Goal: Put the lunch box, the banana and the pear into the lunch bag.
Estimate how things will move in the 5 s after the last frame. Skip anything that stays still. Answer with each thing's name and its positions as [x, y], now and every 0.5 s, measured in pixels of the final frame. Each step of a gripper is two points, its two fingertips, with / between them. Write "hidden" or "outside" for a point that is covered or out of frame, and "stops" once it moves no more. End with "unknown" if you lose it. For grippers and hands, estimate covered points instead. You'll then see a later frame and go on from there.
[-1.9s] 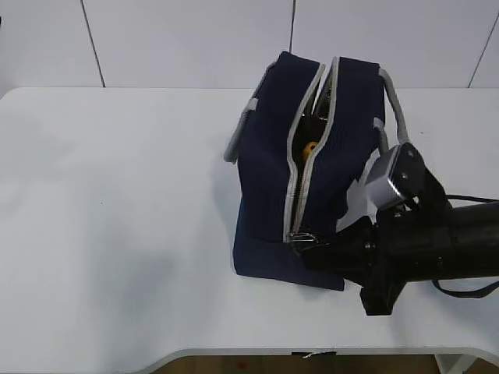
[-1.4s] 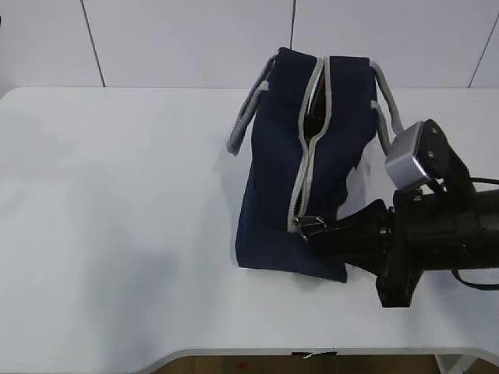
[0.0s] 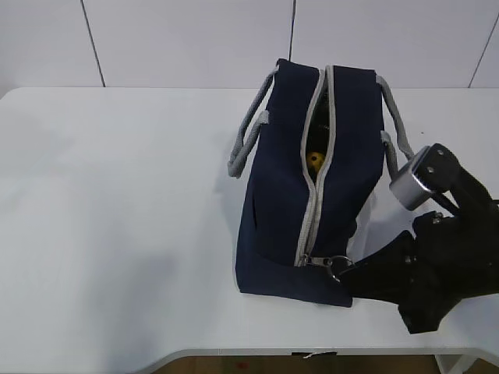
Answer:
navy and white lunch bag: [310, 182] [311, 181] [310, 178] [308, 176] [309, 175] [308, 173] [306, 171] [305, 168] [303, 168] stops
robot's left gripper: outside outside outside/[4, 16] [66, 91]/[86, 97] [143, 123]/[161, 132] [192, 124]/[209, 131] [233, 121]/[251, 127] [246, 132]/[264, 140] [250, 148]/[268, 157] [234, 140]/[250, 148] [254, 160]/[268, 170]
robot's right gripper: [341, 282]/[341, 282] [337, 228]/[337, 227] [326, 172]/[327, 172] [325, 132]/[326, 132] [329, 119]/[329, 119] [328, 97]/[329, 97] [328, 75]/[328, 74] [320, 80]/[320, 79] [317, 81]/[318, 81] [315, 83]/[315, 82] [314, 84]/[314, 83]

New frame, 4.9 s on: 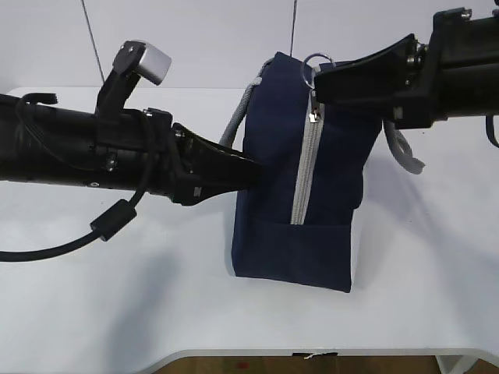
robot's left gripper: [250, 160]/[264, 170] [256, 160]/[269, 170] [252, 158]/[262, 166] [254, 152]/[261, 156] [255, 154]/[259, 157] [254, 155]/[257, 156] [255, 155]/[258, 156] [257, 155]/[259, 156] [258, 154]/[260, 155] stops
robot's right gripper: [314, 84]/[315, 83] [314, 84]/[314, 83] [313, 84]/[313, 84] [312, 85]/[312, 85] [308, 90]/[308, 90] [301, 83]/[302, 82] [309, 71]/[310, 71] [307, 65]/[307, 65] [310, 34]/[310, 34] [310, 34]/[310, 34] [312, 12]/[313, 13]

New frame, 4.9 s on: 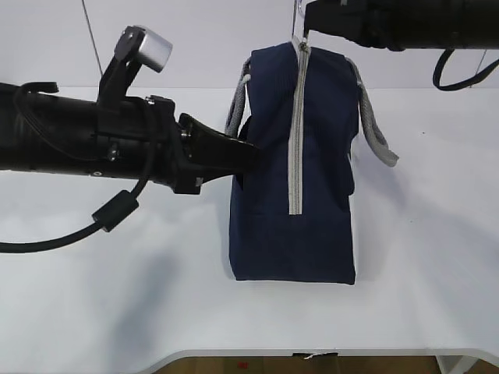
navy and white lunch bag: [296, 164] [295, 166] [291, 166] [291, 173] [292, 178] [293, 181] [289, 180] [287, 176] [282, 167] [269, 159] [249, 156]
robot's left gripper: [262, 153]/[264, 155] [263, 158]/[266, 160] [264, 160]/[266, 162] [266, 168]/[268, 171] [268, 176]/[270, 179] [269, 178]/[271, 180] [265, 176]/[266, 178] [252, 167]/[252, 167] [233, 156]/[233, 156] [194, 129]/[194, 129] [171, 115]/[171, 115]
robot's right gripper: [312, 14]/[312, 14] [312, 10]/[312, 10] [305, 7]/[305, 7] [306, 27]/[306, 27] [299, 38]/[299, 38] [289, 47]/[289, 47] [308, 56]/[308, 56] [314, 68]/[315, 68] [339, 75]/[339, 75] [346, 98]/[347, 98] [340, 129]/[341, 129]

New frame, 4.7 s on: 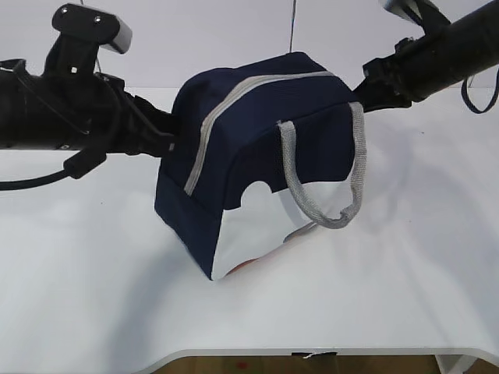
navy and white lunch bag: [257, 156] [242, 156] [234, 152] [229, 150] [223, 148] [221, 148] [218, 147] stops
robot's left gripper: [182, 124]/[182, 124] [165, 109]/[165, 109] [158, 98]/[158, 98] [152, 68]/[152, 68] [151, 57]/[185, 68] [190, 27]/[214, 50] [209, 92]/[217, 126] [260, 97]/[262, 137] [277, 105]/[276, 145] [281, 121]/[278, 159] [285, 105]/[284, 142]
robot's right gripper: [345, 108]/[346, 108] [340, 131]/[340, 131] [346, 113]/[346, 113] [334, 135]/[334, 135] [335, 136]/[335, 136] [332, 132]/[332, 132] [321, 119]/[321, 119] [320, 117]/[320, 117] [316, 112]/[316, 112] [313, 106]/[313, 106] [313, 105]/[313, 105]

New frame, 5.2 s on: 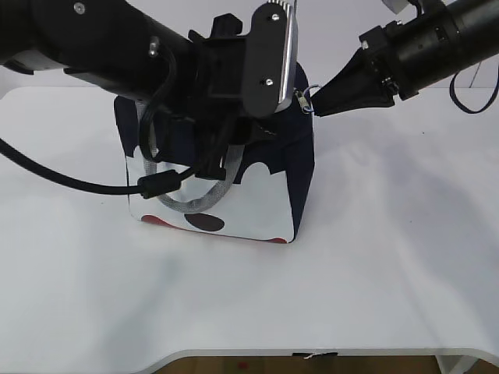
navy and white lunch bag: [218, 144] [221, 143] [222, 142] [224, 142] [226, 143] [232, 143] [238, 142] [245, 139] [248, 140] stops
robot's left gripper: [285, 109]/[284, 138] [287, 106]/[287, 114] [288, 109]/[288, 114] [289, 108]/[289, 111] [289, 109]/[289, 111] [287, 108]/[287, 110] [288, 103]/[288, 105] [287, 94]/[287, 96] [283, 92]/[283, 94] stops
robot's right gripper: [313, 105]/[313, 105] [314, 107]/[315, 107] [324, 115]/[324, 115] [344, 117]/[344, 117] [356, 128]/[356, 129] [370, 132]/[370, 132] [379, 139]/[380, 139] [387, 144]/[388, 144] [389, 158]/[389, 158] [390, 178]/[390, 178] [378, 203]/[378, 203]

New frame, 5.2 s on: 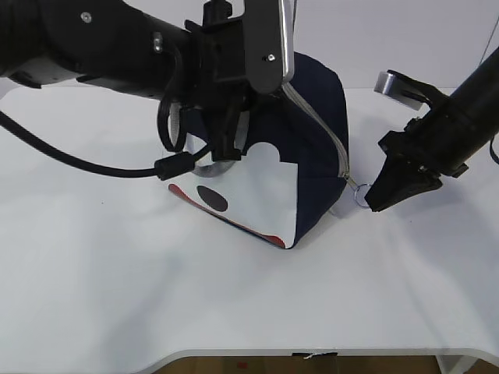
robot's left gripper: [282, 92]/[282, 94] [280, 84]/[284, 99] [273, 39]/[288, 70] outside outside outside outside outside stops
robot's right gripper: [376, 204]/[376, 204] [362, 199]/[368, 200] [339, 150]/[358, 157] [378, 69]/[396, 79] [408, 15]/[428, 26] outside outside outside outside stops

